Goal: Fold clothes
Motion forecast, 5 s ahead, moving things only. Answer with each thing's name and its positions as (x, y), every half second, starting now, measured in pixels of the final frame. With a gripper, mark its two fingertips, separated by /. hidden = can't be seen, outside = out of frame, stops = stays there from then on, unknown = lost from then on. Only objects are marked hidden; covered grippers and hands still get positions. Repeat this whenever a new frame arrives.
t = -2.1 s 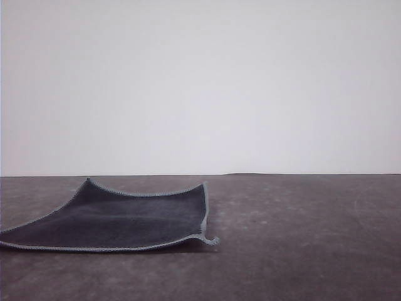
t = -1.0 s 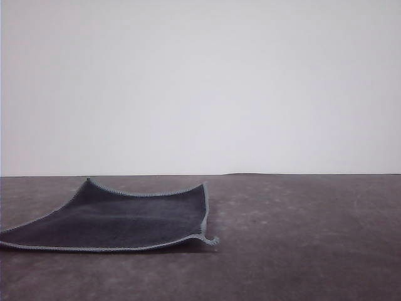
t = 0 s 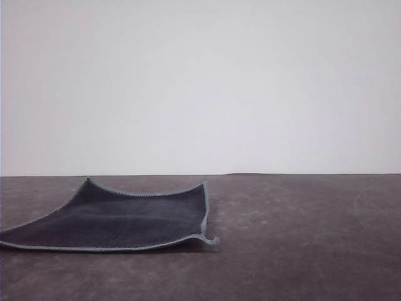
robot's left gripper: outside outside (7, 74)/(7, 74) (35, 143)/(35, 143) (31, 155)/(41, 149) (48, 165)/(66, 155) (75, 183)/(90, 173) (81, 200)/(95, 190) (84, 200)/(98, 189) (87, 198)/(101, 187) (95, 193)/(95, 193)
robot's right gripper: outside outside (336, 56)/(336, 56) (282, 141)/(282, 141) (268, 137)/(287, 151) (243, 129)/(266, 147) (208, 150)/(227, 168) (181, 174)/(202, 192) (189, 179)/(202, 189) (190, 180)/(201, 188) (195, 184)/(195, 184)

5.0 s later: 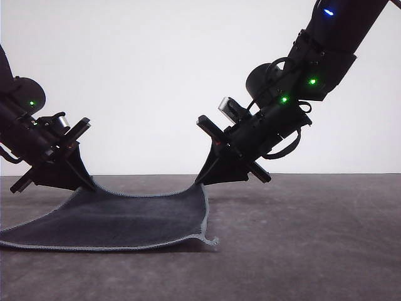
purple and grey cloth: (119, 221) (120, 215) (117, 208) (110, 213) (105, 222) (110, 225) stops
robot's left gripper: (95, 193)/(95, 193) (88, 183)/(88, 183) (66, 178)/(66, 178) (50, 172)/(50, 172) (44, 174)/(50, 167) (34, 185)/(58, 156) (27, 129)/(48, 105) outside outside outside outside
robot's right gripper: (195, 184)/(195, 184) (190, 182)/(190, 182) (189, 184)/(189, 184) (189, 190)/(189, 190) (188, 187)/(193, 196) (187, 181)/(199, 206) (227, 93)/(241, 112) (285, 36)/(302, 53) (245, 161)/(275, 188) (183, 186)/(210, 220) (166, 191)/(194, 226)

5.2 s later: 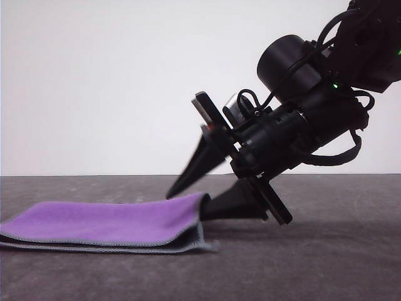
purple and grey cloth: (111, 226) (89, 223) (68, 212) (59, 207) (61, 217) stops
robot's right gripper: (167, 196)/(184, 218) (146, 185)/(146, 185) (52, 164)/(52, 164) (31, 161)/(31, 161) (9, 135)/(32, 171) (156, 138)/(180, 158) (260, 167)/(286, 174) (300, 170)/(315, 173) (307, 171)/(307, 171) stops

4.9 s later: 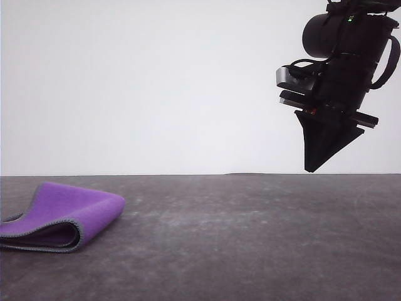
robot's right gripper: (307, 171)/(307, 171) (307, 171)/(307, 171) (306, 171)/(306, 171) (306, 170)/(306, 170) (368, 94)/(368, 94) outside outside outside stops

